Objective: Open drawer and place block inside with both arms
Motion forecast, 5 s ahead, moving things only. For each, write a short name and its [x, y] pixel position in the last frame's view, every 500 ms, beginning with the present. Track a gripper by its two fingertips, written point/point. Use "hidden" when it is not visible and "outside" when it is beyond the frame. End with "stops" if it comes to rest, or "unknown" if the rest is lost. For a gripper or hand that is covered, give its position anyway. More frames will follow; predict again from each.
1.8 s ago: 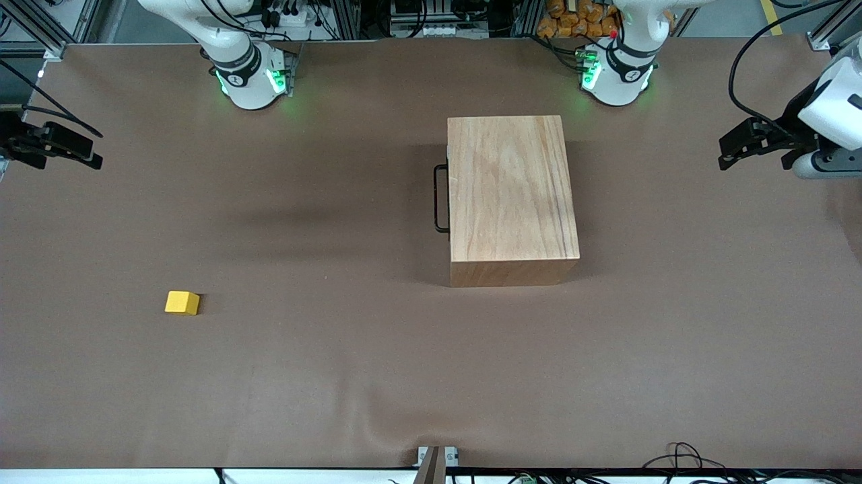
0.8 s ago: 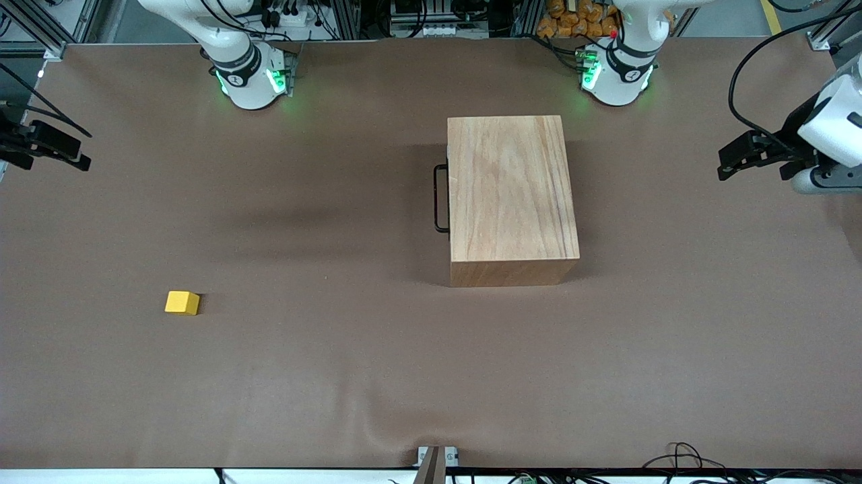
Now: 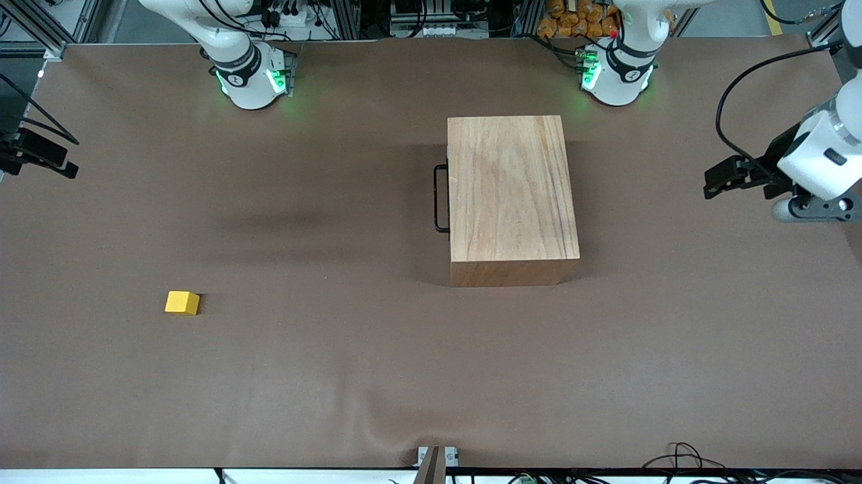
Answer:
wooden drawer with black handle: [501, 199] [501, 199] [501, 199] [501, 199] [501, 199] [501, 199] [501, 199] [501, 199] [492, 199] [470, 199] [450, 199]
robot's left gripper: [708, 195]/[763, 194] [660, 244]/[715, 242] [588, 243]/[641, 239] [468, 219]/[514, 211] [407, 198]/[447, 191] [397, 205]/[436, 198] [404, 200]/[439, 193] [408, 202]/[442, 197] [393, 207]/[428, 203] [368, 205]/[405, 204] [347, 203]/[384, 206]
robot's right gripper: [22, 171]/[75, 174] [20, 173]/[73, 176] [34, 178]/[84, 184] [40, 196]/[90, 202] [51, 206]/[100, 211] [73, 173]/[119, 179] [79, 129]/[125, 134] [79, 96]/[125, 101] [78, 93]/[123, 97] [77, 96]/[122, 100] [57, 104]/[98, 106]

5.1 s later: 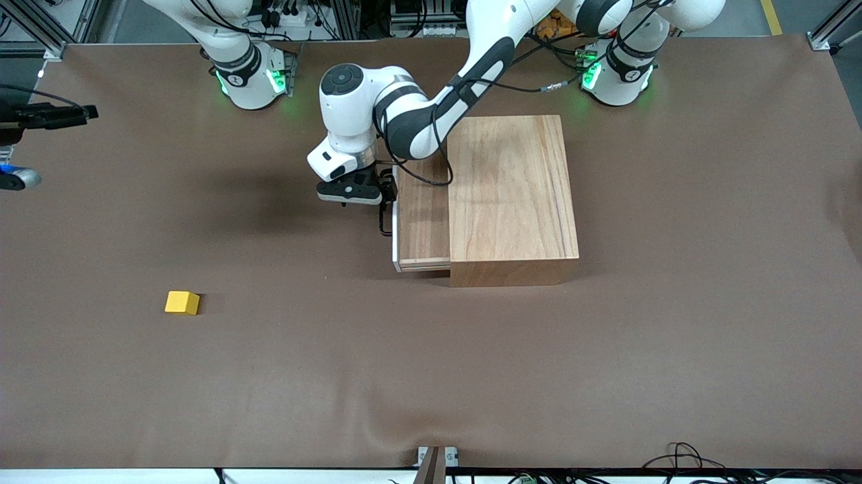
robot's left gripper: [344, 203]/[381, 206] [319, 192]/[357, 199] [300, 183]/[342, 191] [413, 161]/[468, 156] [567, 165]/[624, 150] [687, 144]/[748, 134] [718, 130]/[780, 125] stops
robot's right gripper: [54, 109]/[95, 112] [45, 161]/[89, 163] [66, 232]/[111, 229] [112, 258]/[150, 254] [134, 266]/[170, 261] [154, 294]/[190, 289] [157, 304]/[192, 298] [161, 306]/[195, 301] [171, 308]/[192, 304] stops

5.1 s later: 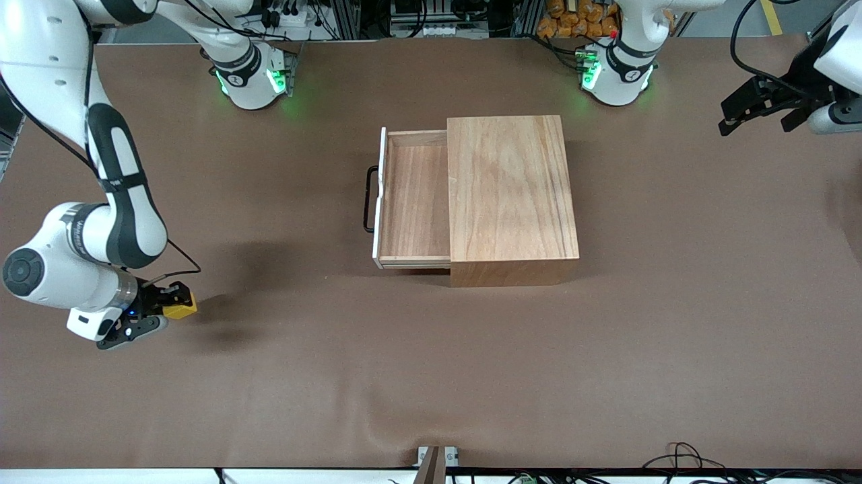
yellow block: [179, 305] [218, 284] [274, 263] [347, 237] [387, 224] [400, 223] [412, 223] stops
robot's right gripper: [167, 311]/[188, 302] [201, 290]/[224, 281] [263, 267]/[287, 262] [336, 238]/[361, 237] [373, 223]/[398, 223] [394, 222]/[418, 223] [398, 221]/[423, 222] [391, 222]/[430, 227] [378, 232]/[418, 238] [359, 237]/[400, 245] [302, 253]/[345, 257]

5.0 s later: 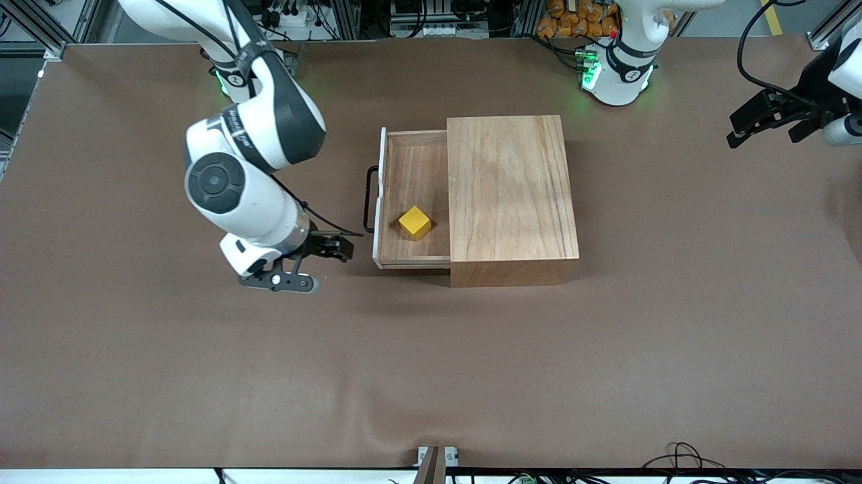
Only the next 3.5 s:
robot's right gripper: [302, 253]/[345, 257] [188, 227]/[235, 227] [46, 170]/[100, 166] [37, 151]/[95, 147] [37, 151]/[95, 148] [35, 147]/[94, 143] [29, 137]/[85, 142] [31, 137]/[87, 142]

